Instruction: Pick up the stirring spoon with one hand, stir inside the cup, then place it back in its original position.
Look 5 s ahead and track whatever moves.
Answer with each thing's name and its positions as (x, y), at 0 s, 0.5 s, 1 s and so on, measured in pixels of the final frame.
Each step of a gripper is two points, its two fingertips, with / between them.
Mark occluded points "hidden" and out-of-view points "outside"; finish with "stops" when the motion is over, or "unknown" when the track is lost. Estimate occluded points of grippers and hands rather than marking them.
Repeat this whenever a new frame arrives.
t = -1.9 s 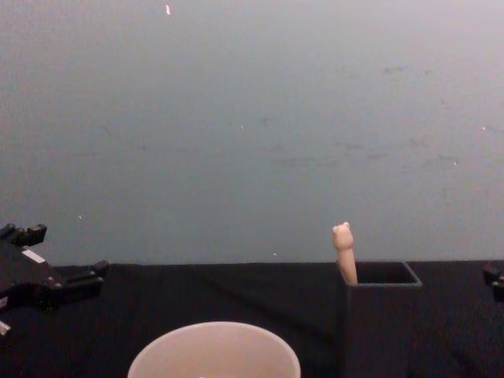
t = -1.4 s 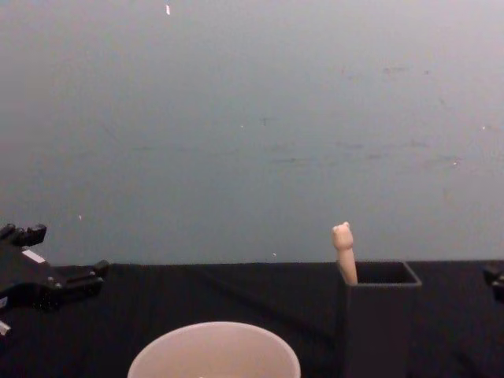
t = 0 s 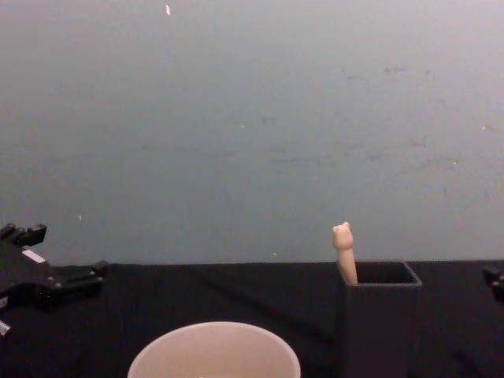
robot's right gripper: (492, 273)/outside (488, 267)/outside (452, 231)/outside (391, 257)/(440, 228) (347, 270)/(394, 243) (327, 256)/(374, 231) (319, 258)/(364, 231) (313, 257)/(359, 231) (314, 256)/(357, 231) (325, 249)/(347, 236) (333, 245)/(343, 239)

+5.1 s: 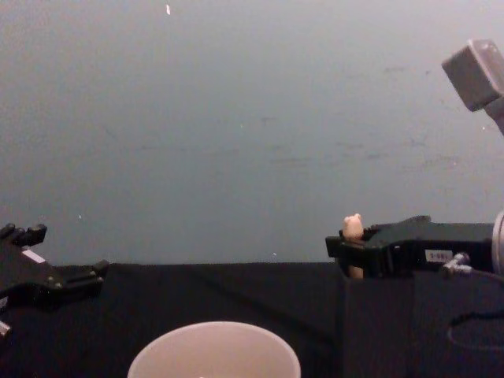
spoon with beige bear handle: (358, 300) (361, 246) (365, 191) (353, 167) (315, 190) (279, 215) (251, 249) (224, 283) (205, 308) (217, 308) (235, 309)
robot's right gripper: (332, 244)/(343, 239) (337, 215)/(347, 210) (348, 133)/(360, 129) (340, 79)/(352, 76) (284, 114)/(296, 108) (244, 139)/(256, 132) (207, 182)/(219, 174) (184, 228)/(197, 219) (174, 249)/(187, 239) (188, 250)/(200, 240) (207, 251)/(219, 241)

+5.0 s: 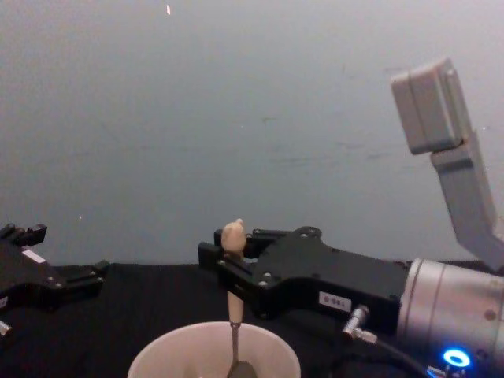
spoon with beige bear handle: (235, 309) (237, 327) (215, 346) (201, 335) (217, 313) (241, 313) (241, 334) (224, 344) (198, 334) (206, 323) (232, 309)
robot's right gripper: (207, 251)/(219, 241) (210, 259)/(222, 248) (182, 282)/(195, 269) (168, 274)/(182, 263) (188, 256)/(201, 247) (220, 251)/(232, 242) (221, 275)/(233, 265) (194, 279)/(208, 268) (168, 272)/(182, 261) (176, 265)/(190, 255) (208, 249)/(220, 241)

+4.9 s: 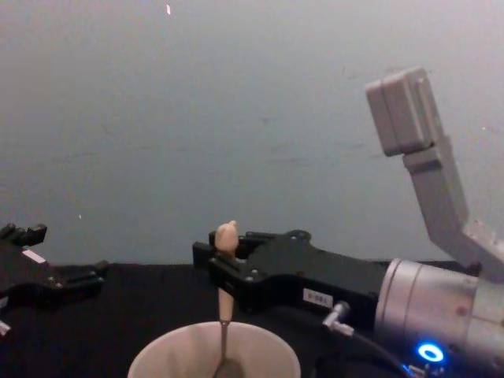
spoon with beige bear handle: (226, 309) (248, 312) (244, 329) (220, 340) (221, 324) (224, 314) (232, 290) (254, 221) (311, 162) (369, 156) (375, 188)
robot's right gripper: (201, 251)/(214, 242) (226, 249)/(238, 240) (215, 267)/(228, 258) (184, 278)/(198, 267) (177, 263)/(190, 253) (198, 255)/(211, 246) (203, 234)/(216, 226) (225, 146)/(238, 140) (294, 82)/(307, 77) (344, 85)/(357, 80) (350, 122)/(363, 117)

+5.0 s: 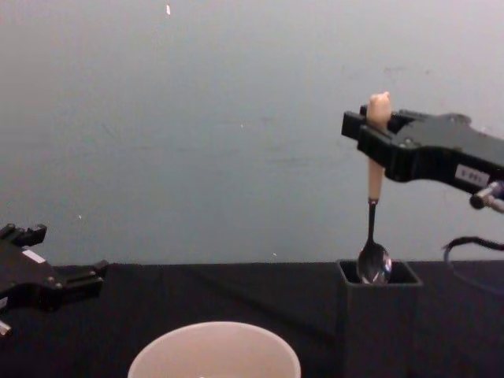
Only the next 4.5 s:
spoon with beige bear handle: (375, 188) (372, 223) (376, 262) (374, 279) (371, 293) (361, 300) (355, 304) stops
robot's right gripper: (350, 122)/(363, 117) (351, 158)/(363, 153) (356, 200)/(369, 196) (356, 219)/(369, 214) (354, 232)/(367, 227) (347, 233)/(371, 224) (333, 239)/(383, 219) (339, 207)/(397, 187) (439, 205)/outside (442, 274)/outside

